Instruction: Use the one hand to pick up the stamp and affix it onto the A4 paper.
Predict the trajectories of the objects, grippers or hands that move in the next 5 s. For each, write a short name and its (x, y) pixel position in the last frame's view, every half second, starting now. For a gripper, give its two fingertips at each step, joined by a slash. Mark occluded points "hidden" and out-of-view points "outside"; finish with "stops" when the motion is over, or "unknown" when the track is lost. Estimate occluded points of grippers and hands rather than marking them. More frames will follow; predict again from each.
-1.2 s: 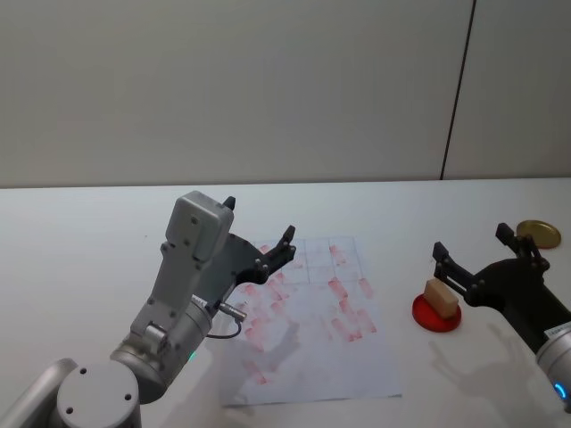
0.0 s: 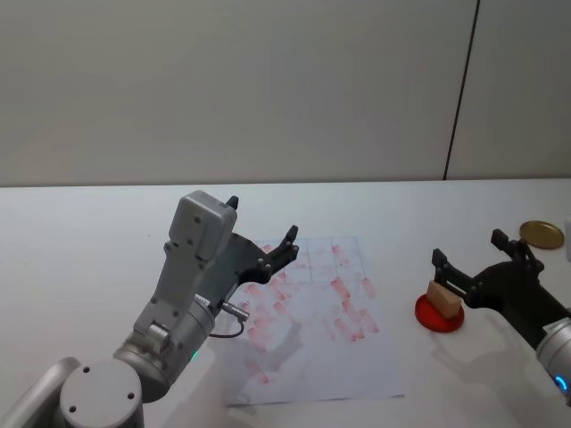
wooden block stamp: (443, 299) (443, 299) (444, 298) (444, 298) (444, 297) (441, 294) (414, 288) (377, 300) (357, 323) (350, 343) (349, 348)
robot's right gripper: (428, 266)/(481, 247) (422, 290)/(471, 270) (418, 302)/(465, 284) (419, 307)/(462, 292) (428, 307)/(450, 299) (433, 302)/(444, 298) (410, 294)/(420, 290) (366, 307)/(375, 301) (344, 336)/(353, 328) (342, 356)/(350, 347) (341, 361)/(350, 352)

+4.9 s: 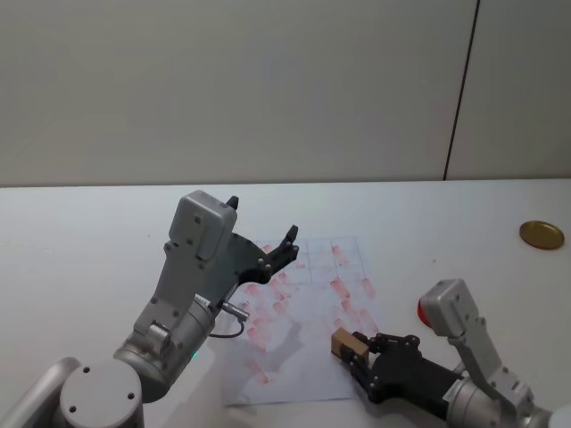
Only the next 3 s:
wooden block stamp: (350, 348) (347, 347) (351, 314) (386, 279) (425, 271) (443, 284) (448, 295)
robot's right gripper: (342, 361)/(350, 352) (340, 360)/(348, 352) (342, 327)/(351, 319) (377, 289)/(386, 281) (415, 284)/(425, 277) (429, 294)/(439, 288) (429, 300)/(445, 291)

